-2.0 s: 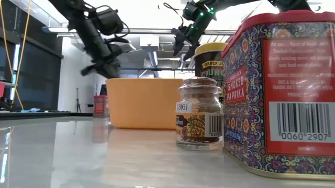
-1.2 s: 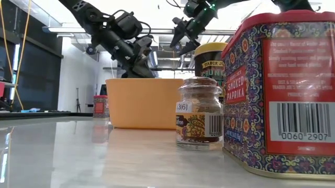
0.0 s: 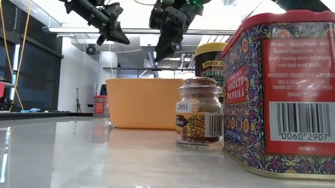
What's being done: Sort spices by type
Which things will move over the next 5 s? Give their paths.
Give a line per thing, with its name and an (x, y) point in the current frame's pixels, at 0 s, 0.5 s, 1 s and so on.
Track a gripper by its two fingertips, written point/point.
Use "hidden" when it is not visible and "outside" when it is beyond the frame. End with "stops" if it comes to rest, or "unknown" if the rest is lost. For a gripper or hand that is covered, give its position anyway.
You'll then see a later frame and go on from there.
robot's left gripper: (130, 43)/(130, 43) (131, 45)/(131, 45) (130, 46)/(130, 46) (131, 45)/(131, 45) (131, 44)/(131, 44) (131, 45)/(131, 45) (131, 45)/(131, 45) (130, 46)/(130, 46) (127, 50)/(127, 50) stops
robot's right gripper: (157, 53)/(157, 63) (158, 79)/(159, 82) (156, 92)/(158, 94) (154, 86)/(156, 88) (170, 63)/(174, 64) (176, 89)/(180, 89) (174, 90)/(181, 90) (171, 79)/(177, 81) (160, 71)/(165, 75) (164, 92)/(164, 92) (161, 96)/(161, 96)

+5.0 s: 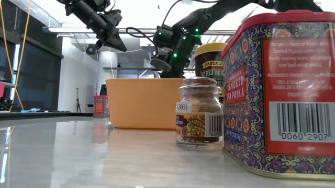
dark seasoning jar with yellow lid: (213, 89) (213, 89) (213, 89) (213, 89) (213, 89) (213, 89) (213, 89) (213, 89) (213, 89) (213, 23) (190, 48)
robot's left gripper: (126, 50)/(126, 50) (128, 49)/(128, 49) (129, 48)/(129, 48) (139, 27)/(139, 27) outside outside (109, 4)/(109, 4) (113, 2)/(113, 2) (113, 2)/(113, 2) (114, 2)/(114, 2) (102, 3)/(102, 3)
robot's right gripper: (161, 96)/(161, 96) (160, 96)/(160, 96) (170, 62)/(170, 62) (195, 24)/(195, 24) outside/(197, 24) (205, 11)/(207, 40) (209, 35)/(209, 58) (211, 58)/(208, 75) (213, 70)/(210, 82) outside/(205, 12) (179, 41)/(183, 43)

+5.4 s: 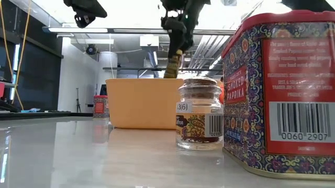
robot's left gripper: (107, 17)/(107, 17) (125, 24)/(125, 24) (126, 26)/(126, 26) (126, 26)/(126, 26) (123, 30)/(123, 30) (122, 28)/(122, 28) (120, 31)/(120, 31) stops
robot's right gripper: (170, 58)/(174, 60) (169, 89)/(171, 89) (165, 89)/(169, 89) (163, 88)/(169, 88) (161, 69)/(164, 71) (187, 88)/(187, 88) (178, 91)/(178, 91) (182, 90)/(182, 90) (174, 89)/(174, 89) (167, 90)/(167, 90) (164, 76)/(164, 76)

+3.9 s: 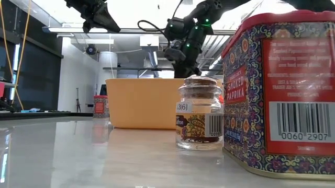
glass saffron jar: (199, 114) (199, 114) (199, 114) (199, 114) (199, 114) (199, 114) (199, 114) (199, 114) (200, 113) (193, 94) (186, 75)
red patterned smoked paprika tin: (284, 94) (284, 94) (284, 94) (284, 94) (284, 94) (284, 94) (284, 94) (284, 94) (293, 94) (294, 94) (296, 94)
robot's left gripper: (120, 31)/(120, 31) (120, 31)/(120, 31) (120, 32)/(120, 32) (119, 32)/(119, 32) (119, 28)/(119, 28) (114, 26)/(114, 26) (110, 20)/(110, 20) (111, 26)/(111, 26) (112, 28)/(112, 28) (113, 29)/(113, 29) (107, 14)/(107, 14)
robot's right gripper: (176, 88)/(176, 88) (168, 91)/(168, 91) (164, 82)/(164, 82) (155, 32)/(155, 32) (154, 9)/(154, 9) (202, 3)/(202, 3) outside/(187, 43) (192, 58)/(196, 90) (195, 105)/(200, 117) (169, 67)/(173, 80) (185, 52)/(185, 56)

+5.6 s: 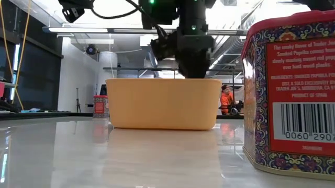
small glass spice jar: hidden hidden hidden hidden hidden hidden hidden hidden hidden (198, 50) (188, 40)
robot's left gripper: (92, 7)/(92, 7) (93, 7)/(93, 7) (94, 7)/(94, 7) (96, 10)/(96, 10) (106, 7)/(106, 7) (136, 37)/(136, 37) (137, 36)/(137, 36) (136, 37)/(136, 37) (135, 38)/(135, 38) (114, 48)/(114, 48) (119, 44)/(119, 44)
robot's right gripper: (193, 99)/(192, 99) (191, 106)/(190, 105) (195, 105)/(193, 104) (197, 61)/(196, 66) (245, 67)/(260, 68) (244, 93)/(259, 93) (247, 110)/(261, 108) (247, 113)/(261, 112) (248, 112)/(257, 111) (213, 70)/(220, 75) (181, 32)/(184, 45)

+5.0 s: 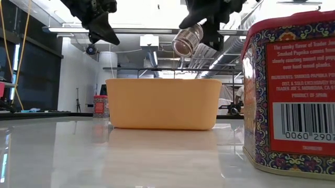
small glass spice jar: (188, 40) (192, 66) hidden hidden hidden hidden hidden hidden hidden hidden hidden
robot's right gripper: (181, 32)/(184, 45) (184, 64)/(186, 72) (191, 88)/(191, 91) (191, 97)/(191, 98) (193, 96)/(193, 99) (192, 96)/(192, 99) (200, 82)/(197, 88) (169, 72)/(169, 73) (165, 90)/(165, 90) (184, 98)/(184, 98) (168, 77)/(168, 77)

